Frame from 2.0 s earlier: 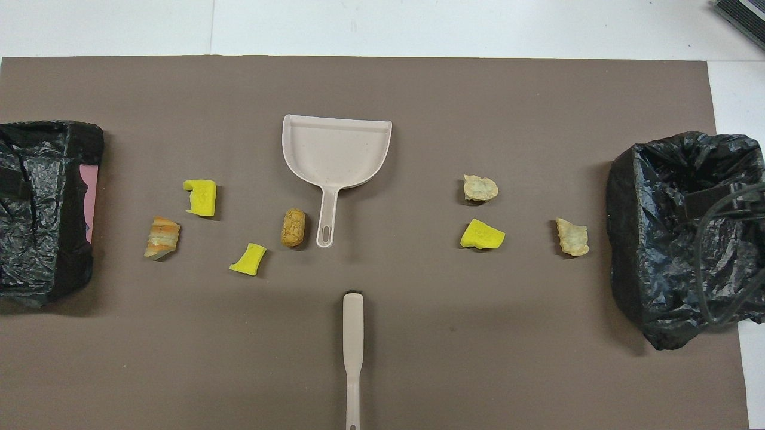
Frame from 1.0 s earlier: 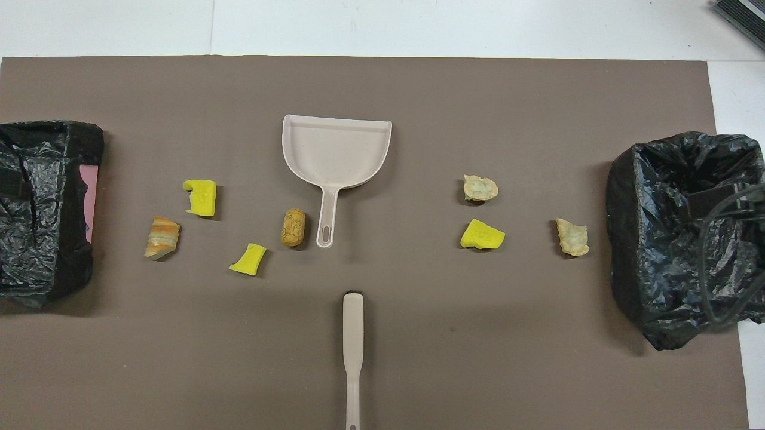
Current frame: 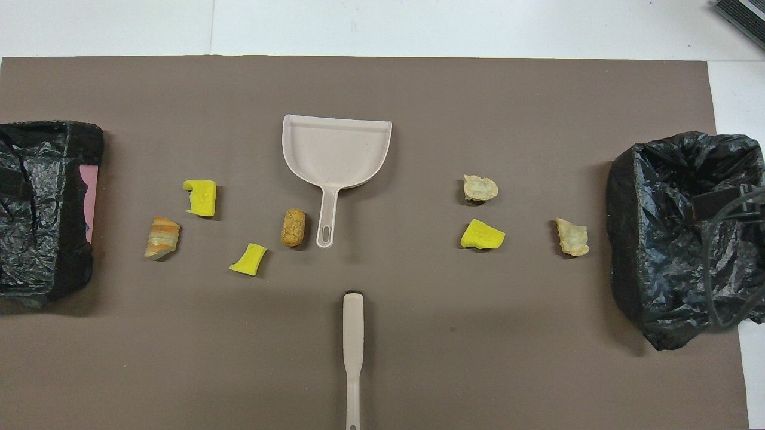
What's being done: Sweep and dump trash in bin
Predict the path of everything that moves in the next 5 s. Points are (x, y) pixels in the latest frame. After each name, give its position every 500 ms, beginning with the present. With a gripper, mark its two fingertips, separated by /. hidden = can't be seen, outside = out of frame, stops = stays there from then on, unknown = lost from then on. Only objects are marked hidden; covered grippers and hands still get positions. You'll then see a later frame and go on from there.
robot's left gripper: (21, 192)/outside (29, 191)/outside (29, 192)/outside (35, 193)/outside (123, 225)/(53, 216) (264, 289)/(203, 281) (325, 346)/(273, 336) (366, 383)/(318, 374) (367, 397)/(325, 388) (365, 402)/(333, 395) (351, 402)/(338, 400)
robot's right gripper: (759, 214)/(689, 215) (759, 217)/(689, 219) (750, 219)/(679, 222) (712, 206)/(645, 208) (712, 208)/(645, 210) (667, 218)/(601, 220) (561, 196)/(504, 200) (450, 201)/(400, 198) (375, 204)/(329, 197) (356, 210)/(317, 205) (343, 219)/(321, 217)

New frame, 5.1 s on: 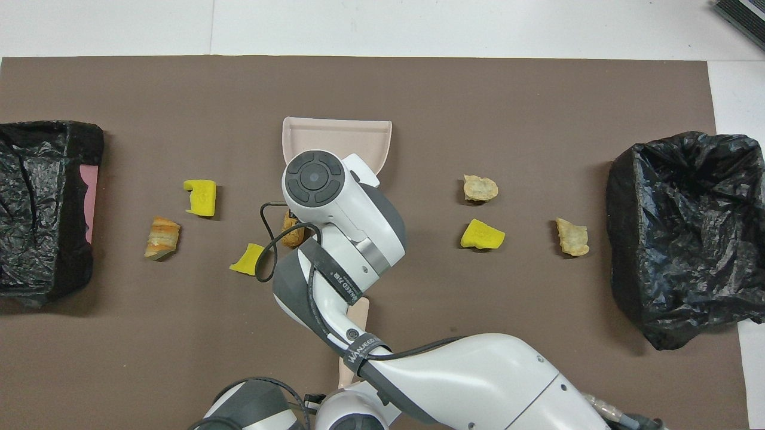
beige dustpan: (336, 167) (364, 139) (371, 114) (359, 134) (358, 196) (378, 238) (367, 247) (360, 244) (359, 239) stops
beige hand brush: (349, 357) (303, 331) (217, 278) (153, 246) (117, 235) (107, 236) (115, 246) (170, 242) (243, 255) (299, 267) (282, 274)
notched yellow sponge piece: (201, 197) (201, 197) (201, 197) (201, 197) (201, 197) (201, 197) (201, 197) (223, 194) (273, 193) (305, 196) (301, 197)
striped bread piece: (163, 238) (163, 238) (163, 238) hidden (144, 231) (142, 231) (144, 230) (200, 227) (278, 236) (334, 244) (341, 243)
brown nugget: (293, 227) (293, 227) (293, 227) (293, 227) (293, 227) (293, 227) (293, 227) (293, 227) (329, 223) (364, 219) (363, 219)
robot's left gripper: (348, 402)/(335, 400) (307, 373)/(294, 371) (223, 310)/(208, 310) (158, 278)/(143, 279) (121, 265)/(106, 266) (111, 267)/(96, 269) (120, 277)/(105, 277) (171, 269)/(158, 268) (252, 284)/(239, 282) (312, 302)/(299, 300) (293, 312)/(279, 312)
robot's right gripper: (338, 221)/(323, 220) (360, 194)/(346, 192) (393, 169)/(377, 169) (407, 186)/(394, 194) (421, 213)/(416, 227) (444, 218)/(445, 232) (428, 227)/(429, 242) (422, 231)/(421, 246) stops

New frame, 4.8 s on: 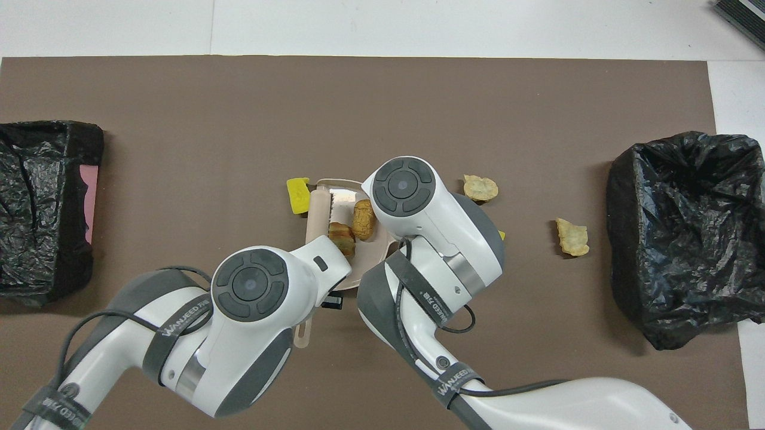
beige dustpan: (361, 235) (361, 235) (361, 237) (364, 241) (364, 241) (362, 240) (361, 239) (362, 237) (367, 232) (371, 221) (401, 191)
beige hand brush: (312, 264) (249, 284) (238, 301) (274, 289) (315, 269) (286, 256) (266, 237) (268, 227) (296, 241) (281, 234) (300, 256)
notched yellow sponge piece: (301, 197) (301, 197) (301, 197) (304, 196) (313, 192) (308, 194) (306, 196) (311, 200) (334, 216) (342, 207) (369, 177)
striped bread piece: (341, 242) (341, 244) (341, 246) (346, 250) (356, 252) (354, 251) (352, 250) (354, 248) (364, 248) (371, 237) (400, 210)
small yellow sponge piece: hidden (277, 278) (279, 278) (298, 278) (346, 275) (343, 274) (340, 271) (339, 268) (343, 266) (350, 253) (379, 227)
brown nugget: (363, 219) (363, 219) (365, 220) (366, 223) (366, 221) (366, 220) (366, 219) (369, 217) (377, 214) (382, 202) (413, 173)
robot's left gripper: (315, 297)/(302, 296) (258, 314)/(244, 316) (260, 324)/(248, 331) (296, 306)/(285, 312) (340, 293)/(328, 297) (297, 289)/(284, 291) (256, 263)/(244, 261) (267, 259)/(256, 255) (300, 275)/(288, 272) (286, 263)/(274, 263) (304, 281)/(292, 282)
robot's right gripper: (422, 227)/(421, 242) (423, 227)/(422, 242) (424, 230)/(424, 244) (426, 231)/(425, 246) (425, 230)/(425, 245) (425, 230)/(425, 245) (424, 234)/(422, 249) (424, 236)/(422, 251) (431, 235)/(429, 250) (437, 220)/(435, 235) (470, 193)/(468, 208)

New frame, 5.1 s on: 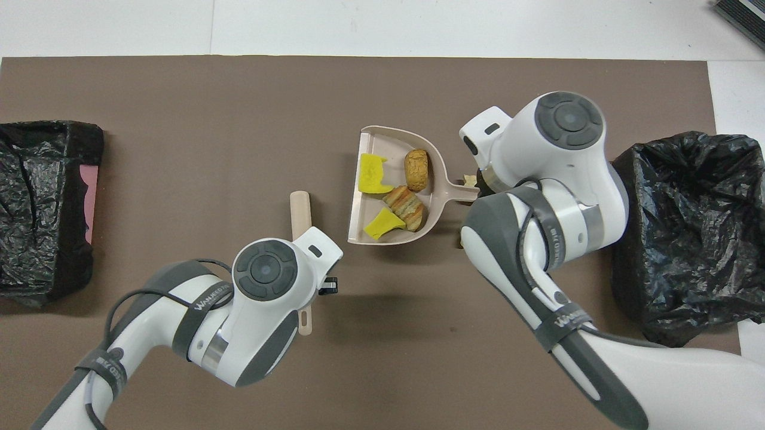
beige dustpan: (405, 186) (473, 174) (535, 173) (660, 185) (751, 217) (757, 245) (758, 260) hidden (683, 221) (590, 191) (501, 178)
beige hand brush: (302, 259) (342, 330) (344, 351) stops
notched yellow sponge piece: (373, 173) (441, 160) (500, 159) (620, 169) (707, 197) (704, 218) (708, 223) (717, 225) hidden (717, 225) hidden
striped bread piece: (404, 207) (472, 193) (532, 194) (656, 207) (743, 230) (735, 254) (716, 258) (720, 260) hidden hidden hidden
small yellow sponge piece: (384, 223) (454, 212) (515, 214) (638, 228) (727, 257) (713, 276) (707, 284) (714, 285) hidden (714, 285) hidden
brown nugget: (417, 168) (482, 154) (539, 152) (664, 162) (750, 189) (734, 208) (736, 224) (744, 234) hidden hidden hidden
robot's left gripper: (311, 288)/(298, 288) (352, 363)/(338, 364) (352, 387)/(339, 388) (363, 377)/(325, 382) (342, 298)/(295, 302) (270, 215)/(218, 216) (119, 166)/(53, 159) (31, 177)/outside (41, 179)/outside stops
robot's right gripper: (478, 189)/(476, 204) (542, 171)/(542, 186) (608, 167)/(609, 182) (753, 176)/(754, 194) outside outside outside outside outside (667, 243)/(653, 255) (530, 242)/(513, 245)

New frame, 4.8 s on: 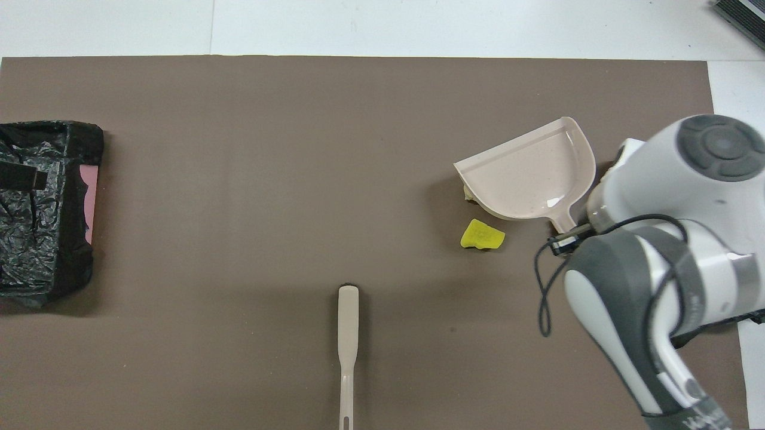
beige dustpan: (534, 178) (431, 177) (388, 171) (374, 169) stops
robot's left gripper: (37, 179)/outside (37, 180)/outside (37, 180)/outside (37, 180)/outside (37, 180)/outside (37, 180)/outside (37, 180)/outside (37, 180)/outside (37, 180)/outside (43, 182)/outside (115, 176)/(45, 160)
robot's right gripper: (582, 242)/(566, 248) (448, 235)/(432, 235) (384, 219)/(369, 218) (377, 220)/(356, 217) (395, 222)/(349, 217) (422, 217)/(372, 217) (438, 204)/(388, 209) (445, 201)/(395, 205) (443, 207)/(392, 213) (406, 294)/(352, 301) (380, 379)/(329, 386)

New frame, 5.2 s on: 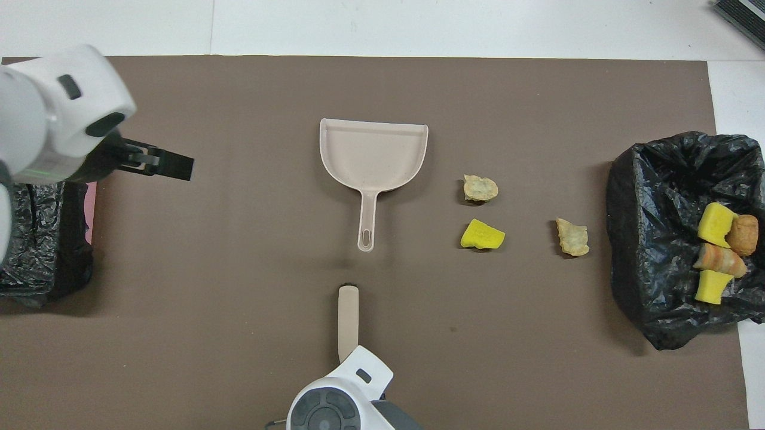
beige dustpan: (373, 168) (373, 168) (373, 168) (373, 168) (373, 168) (371, 164) (359, 156) (337, 160) (328, 171) (329, 188) (340, 205)
beige hand brush: (348, 352) (348, 352) (348, 352) (363, 347) (436, 308) (518, 270) (581, 261) (570, 267) (551, 263) (567, 251) (547, 251)
pale bread scrap: (573, 237) (573, 237) (573, 237) (573, 237) (573, 237) (573, 237) (573, 235) (560, 232) (534, 231) (516, 229) (510, 228)
robot's left gripper: (184, 168)/(119, 154) (292, 182)/(237, 170) (383, 208)/(336, 202) (381, 213)/(337, 208) (383, 212)/(341, 208) (371, 209)/(356, 208) (357, 197)/(342, 195) (311, 209)/(297, 202) (282, 205)/(272, 193) (273, 214)/(268, 200) (291, 230)/(287, 216)
robot's right gripper: (368, 400)/(322, 407) (361, 400)/(329, 403) (362, 386)/(343, 387) (369, 380)/(356, 380) (439, 342)/(426, 341) (526, 298)/(513, 297) (601, 294)/(586, 293) (591, 296)/(578, 295) (541, 292)/(529, 292) (580, 278)/(566, 279) (564, 278)/(552, 279)

